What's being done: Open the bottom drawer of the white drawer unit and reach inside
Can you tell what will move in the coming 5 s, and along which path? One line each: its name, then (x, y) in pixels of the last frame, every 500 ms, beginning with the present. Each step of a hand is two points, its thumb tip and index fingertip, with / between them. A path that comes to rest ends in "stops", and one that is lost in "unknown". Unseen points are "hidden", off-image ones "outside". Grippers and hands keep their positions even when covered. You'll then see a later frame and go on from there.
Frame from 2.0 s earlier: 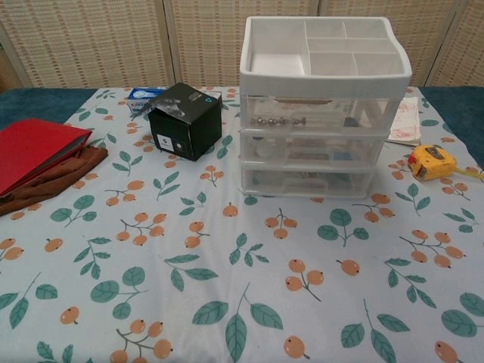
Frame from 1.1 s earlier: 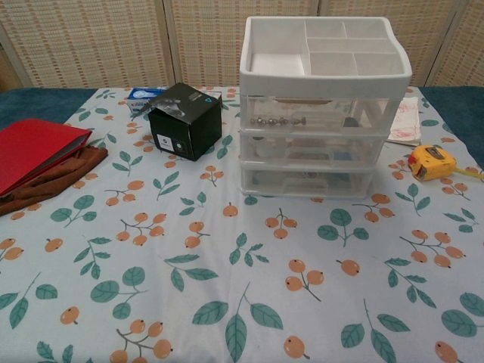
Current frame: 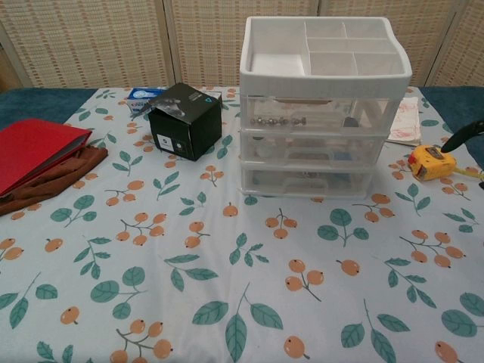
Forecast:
white drawer unit: (318, 102) (318, 102) (318, 102) (318, 102) (318, 102) (318, 102) (318, 102) (318, 101) (316, 101) (313, 103) (311, 108)
clear plastic drawer: (306, 163) (306, 163) (306, 163) (306, 163) (306, 163) (306, 163) (306, 163) (305, 163) (304, 162) (302, 166) (299, 173)
blue and white block: (342, 157) (342, 157) (342, 157) (342, 157) (342, 157) (342, 157) (342, 157) (341, 157) (340, 157) (337, 162) (335, 172)
black robot hand: (480, 185)/(442, 150) (407, 178)/(371, 158) (357, 182)/(324, 164) (315, 206)/(297, 181) (314, 204)/(301, 185) (310, 206)/(298, 188) (299, 206)/(290, 188) (290, 206)/(282, 189) (289, 207)/(281, 190) (288, 214)/(276, 197) (291, 227)/(281, 206)

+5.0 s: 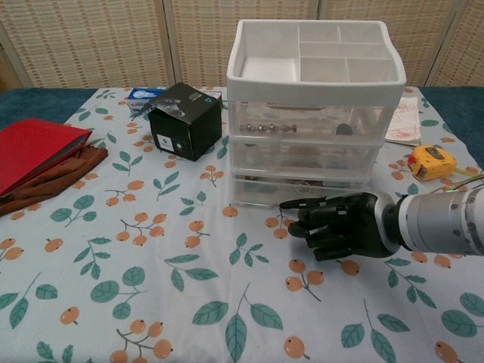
clear plastic drawer: (299, 173) (299, 173) (299, 173) (299, 173) (299, 176) (299, 189) (298, 206) (297, 219) (297, 224) stops
yellow binder clip: hidden hidden hidden hidden (253, 174) (252, 183) (250, 199) (247, 211) (246, 216) stops
plush toy keychain: (305, 167) (305, 167) (305, 167) (305, 167) (304, 170) (304, 180) (304, 195) (304, 207) (304, 211) stops
blue and white block: (335, 172) (335, 172) (335, 172) (335, 172) (336, 175) (339, 189) (341, 207) (342, 220) (343, 225) stops
black robot hand: (291, 227)/(281, 206) (295, 216)/(277, 188) (330, 212)/(307, 182) (330, 212)/(306, 183) (330, 220)/(306, 189) (335, 235)/(306, 204) (341, 260)/(306, 227) (344, 280)/(304, 245) (344, 264)/(303, 229) (334, 214)/(295, 180) (294, 197)/(260, 174)

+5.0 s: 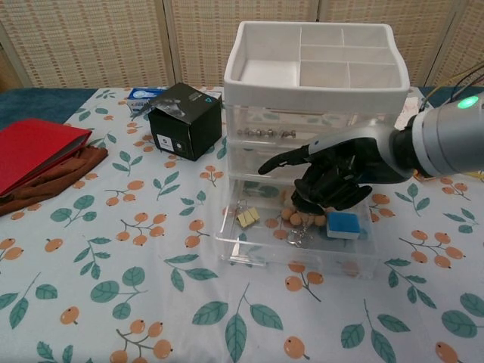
clear plastic drawer: (297, 224) (297, 224) (297, 224) (297, 224) (299, 222) (305, 218) stops
plush toy keychain: (304, 211) (304, 211) (304, 211) (304, 211) (305, 210) (310, 205) stops
blue and white block: (343, 225) (343, 225) (343, 225) (343, 225) (345, 224) (348, 218) stops
black robot hand: (295, 196)/(260, 172) (283, 215)/(254, 195) (275, 219)/(248, 200) (273, 227)/(243, 209) (286, 225)/(255, 200) (290, 217)/(259, 173) (286, 214)/(261, 179) (277, 217)/(257, 193) (267, 224)/(251, 201) (261, 227)/(249, 208) (259, 227)/(251, 214)

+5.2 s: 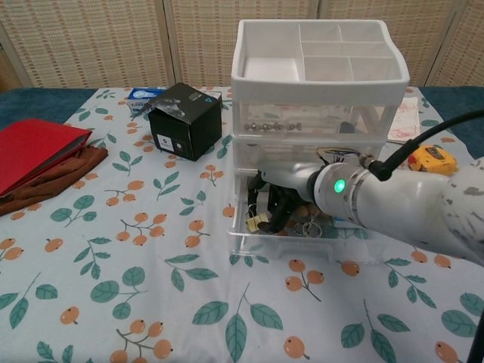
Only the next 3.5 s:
yellow binder clip: (256, 220) (257, 220) (257, 218) (253, 209) (258, 205) (276, 239) (280, 257) (282, 262)
black robot hand: (259, 225)/(253, 216) (257, 214)/(254, 217) (254, 208)/(253, 218) (252, 199)/(251, 209) (258, 193)/(257, 205) (276, 226)/(276, 240) (280, 237)/(268, 242) (281, 229)/(253, 221)

